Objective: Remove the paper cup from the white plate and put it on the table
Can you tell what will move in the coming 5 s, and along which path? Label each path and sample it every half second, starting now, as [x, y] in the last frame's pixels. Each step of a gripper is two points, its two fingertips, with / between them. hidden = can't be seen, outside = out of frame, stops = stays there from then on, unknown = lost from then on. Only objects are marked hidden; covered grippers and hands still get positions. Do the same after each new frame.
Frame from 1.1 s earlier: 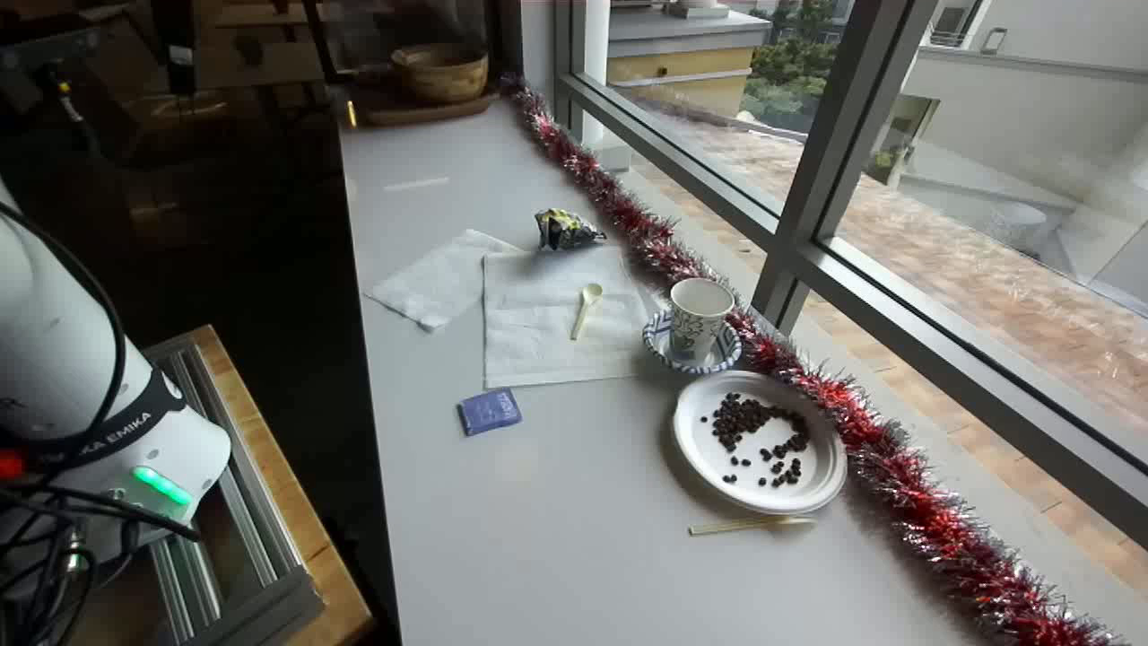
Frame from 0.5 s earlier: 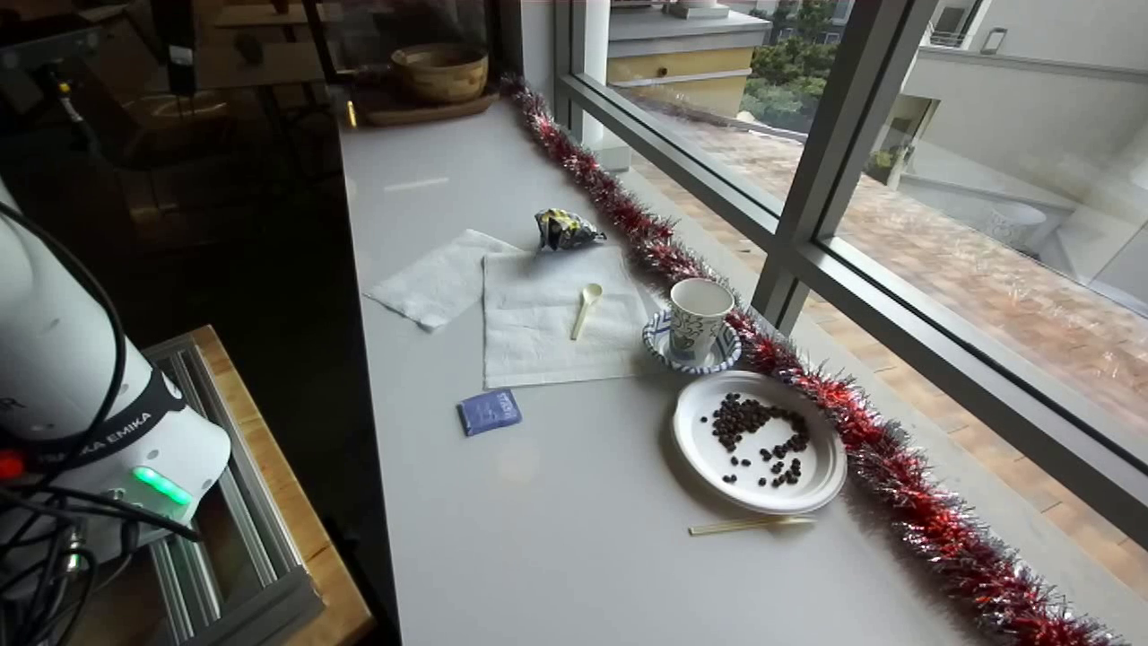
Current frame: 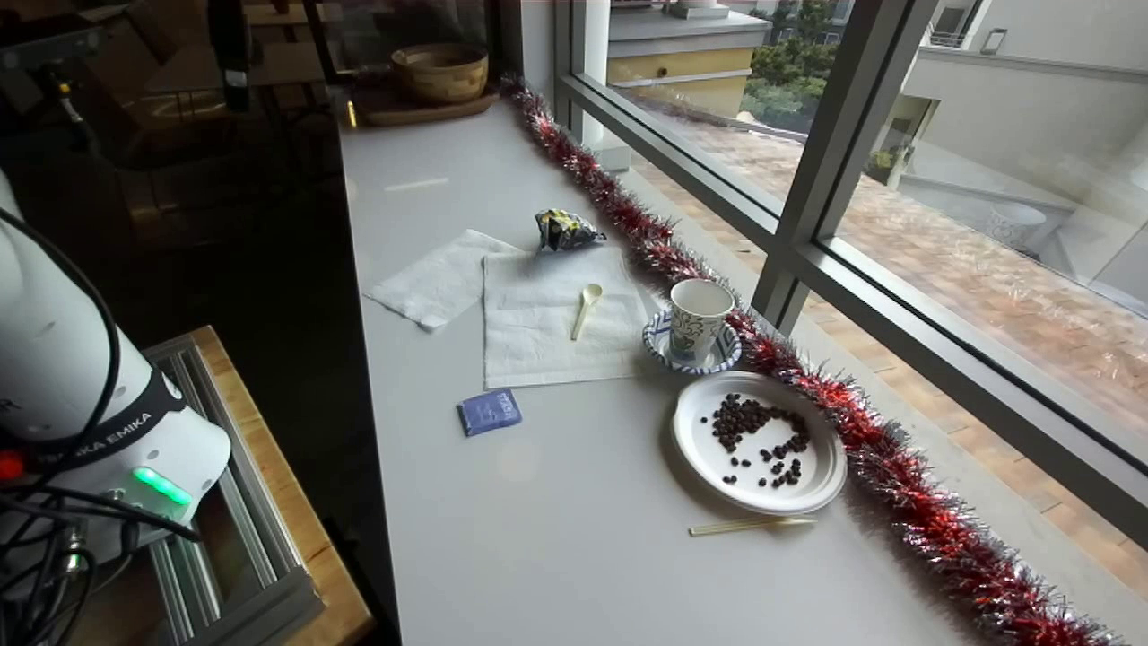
patterned paper cup: [698, 319] [698, 319] [698, 319] [698, 319] [698, 319] [698, 319] [698, 319] [698, 319] [698, 319] [705, 316] [685, 287]
gripper: [244, 109]/[246, 107] [397, 181]/[404, 154] [512, 249]/[523, 210] [562, 267]/[573, 228] [581, 277]/[591, 238] [657, 289]/[653, 251] [704, 288]/[685, 252] [707, 294]/[690, 265] [693, 301]/[686, 290] [698, 296]/[697, 295] [688, 255]/[688, 254]

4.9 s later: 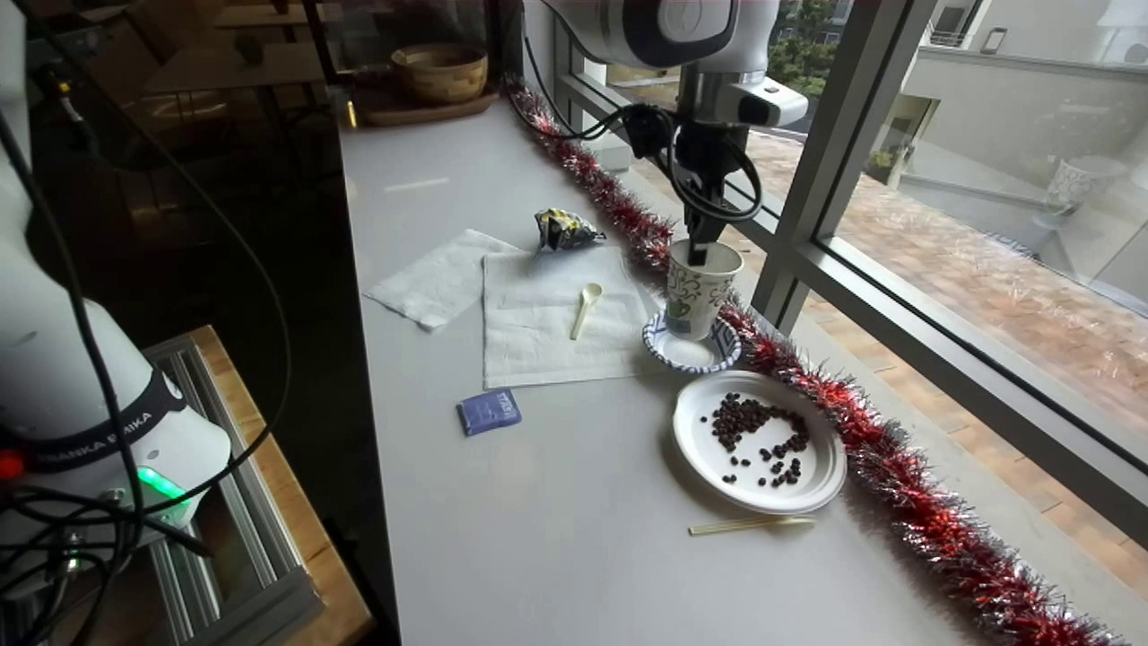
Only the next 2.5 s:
patterned paper cup: [700, 287] [645, 289] [608, 341] [609, 360] [611, 379] [612, 391]
gripper: [698, 266]/[698, 264] [650, 268]/[651, 267] [620, 319]/[621, 317] [621, 343]/[622, 342] [625, 359]/[626, 357] [623, 363]/[631, 346]

